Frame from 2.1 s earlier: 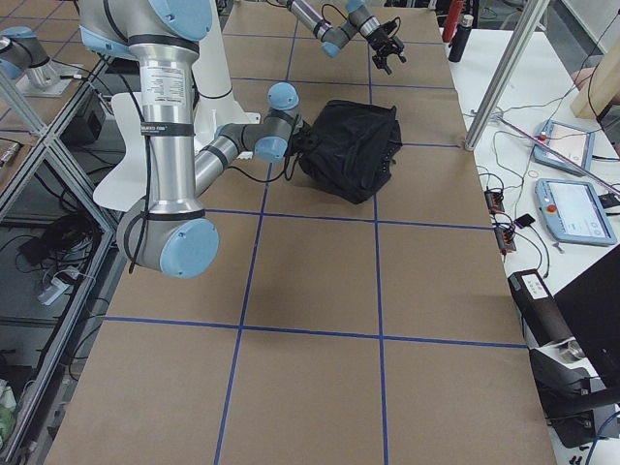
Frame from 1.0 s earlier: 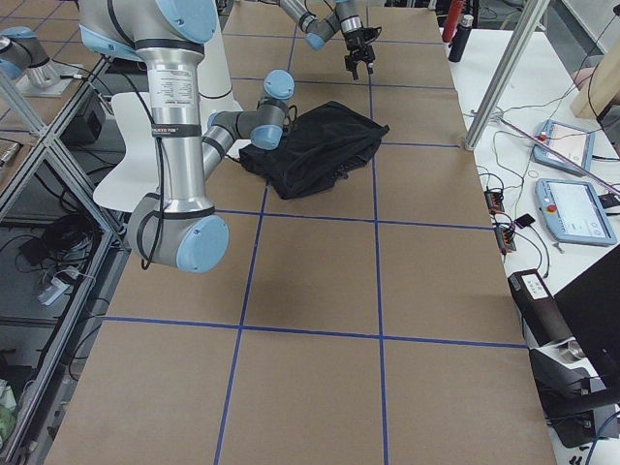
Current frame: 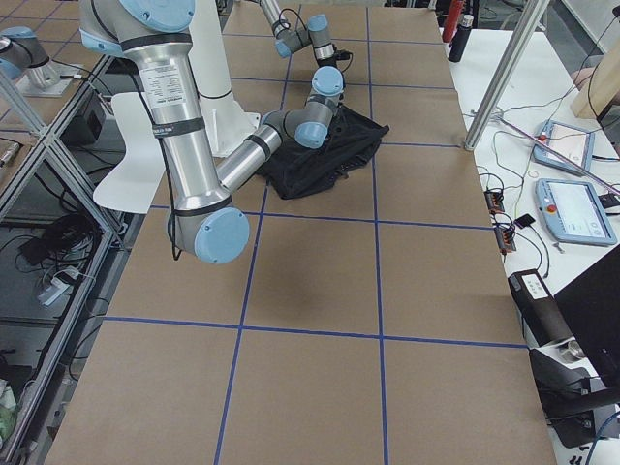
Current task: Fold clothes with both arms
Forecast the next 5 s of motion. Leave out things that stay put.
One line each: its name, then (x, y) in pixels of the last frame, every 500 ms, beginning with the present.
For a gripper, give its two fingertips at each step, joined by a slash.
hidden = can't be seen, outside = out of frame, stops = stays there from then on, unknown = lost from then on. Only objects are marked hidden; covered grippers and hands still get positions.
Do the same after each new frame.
black t-shirt: (316, 149) (316, 149) (316, 149) (316, 149) (316, 149) (329, 145) (348, 140) (357, 138) stops
robot's left gripper: (329, 99)/(339, 100) (330, 102)/(339, 103) (328, 103)/(337, 104) (324, 105)/(332, 107) (328, 105)/(328, 105) (346, 97)/(346, 97) (392, 96)/(392, 96) (409, 97)/(413, 97) (383, 75)/(388, 75) (370, 65)/(375, 65) (359, 57)/(364, 57)
robot's right gripper: (331, 123)/(309, 135) (331, 123)/(309, 135) (331, 123)/(310, 135) (331, 124)/(310, 136) (331, 124)/(310, 136) (333, 124)/(311, 136) (336, 124)/(314, 136) (342, 120)/(321, 134) (333, 116)/(319, 134) (313, 119)/(314, 137) (303, 132)/(310, 143)

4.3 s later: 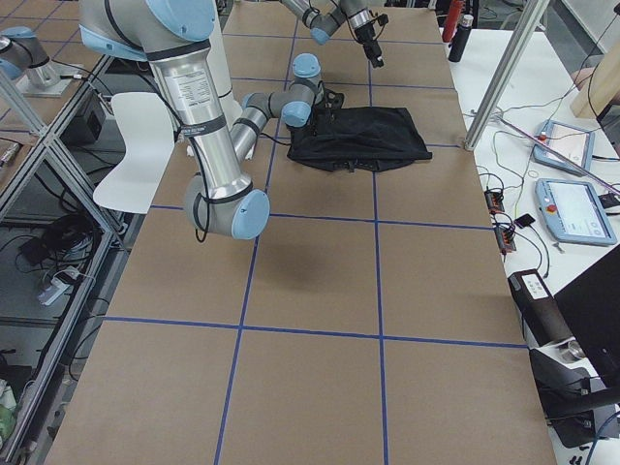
robot's left gripper: (374, 68)/(379, 67) (364, 62)/(370, 61) (356, 54)/(361, 54) stops
robot's right gripper: (321, 116)/(314, 135) (308, 124)/(314, 139) (299, 139)/(305, 144) (296, 142)/(301, 146) (303, 146)/(303, 146) (306, 144)/(306, 144) (297, 148)/(297, 148) (296, 145)/(301, 149) (311, 136)/(316, 142) (318, 137)/(322, 140) (319, 139)/(322, 142)

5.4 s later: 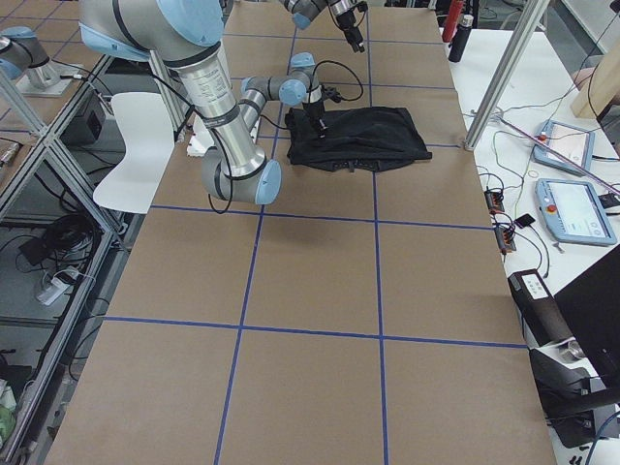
robot's right gripper: (321, 142)/(321, 142) (322, 146)/(322, 146) (320, 155)/(320, 155) (324, 159)/(324, 159) (325, 162)/(325, 163) (323, 147)/(325, 155) (314, 143)/(308, 155) (306, 152)/(297, 162) stops

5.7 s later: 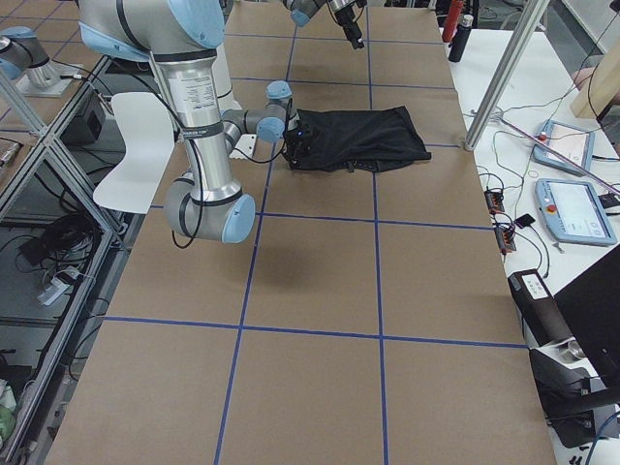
robot's right gripper: (306, 156)/(297, 166) (306, 157)/(299, 165) (304, 161)/(304, 161) (301, 151)/(301, 151) (298, 151)/(298, 151) (300, 152)/(298, 154) (310, 146)/(295, 159) (311, 151)/(295, 165) (310, 155)/(295, 168) (309, 158)/(298, 167) (304, 162)/(303, 163)

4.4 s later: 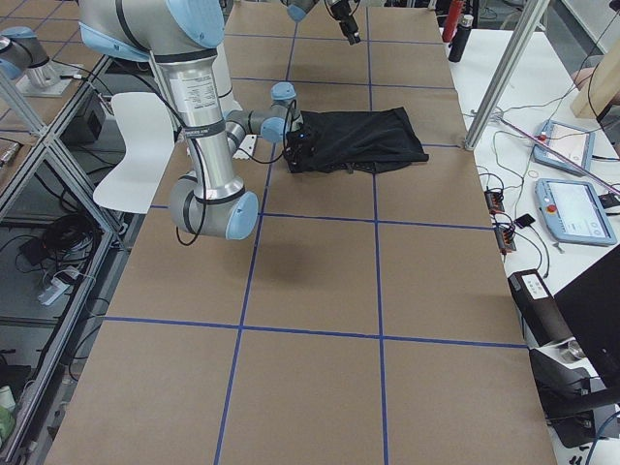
black t-shirt: (356, 140) (356, 140) (356, 140) (356, 140) (353, 141) (352, 141) (352, 141) (352, 141) (347, 140) (339, 138) (332, 136)
robot's left gripper: (351, 45)/(356, 43) (351, 45)/(356, 43) (351, 45)/(356, 43) (344, 51)/(354, 45) (314, 75)/(326, 70) (290, 97)/(304, 95) (284, 110)/(298, 110) (282, 115)/(292, 115) (285, 114)/(286, 114) (272, 99)/(272, 99) (261, 83)/(261, 83)
robot's right gripper: (310, 157)/(297, 167) (305, 161)/(302, 164) (305, 157)/(303, 158) (304, 153)/(303, 154) (301, 153)/(300, 154) (300, 152)/(299, 153) (300, 150)/(299, 151) (300, 149)/(299, 150) (299, 150)/(298, 151) (295, 146)/(294, 147) (276, 133)/(275, 134)

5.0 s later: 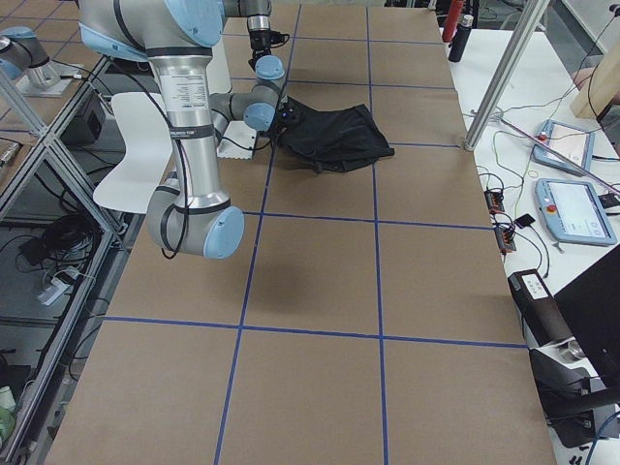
black t-shirt: (332, 136) (322, 137) (317, 137) (322, 137) (328, 137) stops
robot's left gripper: (262, 83)/(262, 83) (259, 75)/(259, 75) (273, 66)/(274, 66) (296, 78)/(296, 78) (316, 87)/(316, 87) (351, 96)/(353, 96) (369, 85)/(382, 85) (370, 72)/(380, 73) (369, 43)/(369, 48) (369, 6)/(363, 15) outside
robot's right gripper: (277, 134)/(276, 135) (264, 122)/(262, 123) (278, 119)/(277, 119) (310, 124)/(309, 125) (328, 134)/(327, 135) (357, 146)/(355, 148) (390, 142)/(382, 150) (401, 146)/(389, 163) (409, 185)/(404, 207) (405, 239)/(407, 266) (381, 273)/(390, 303)

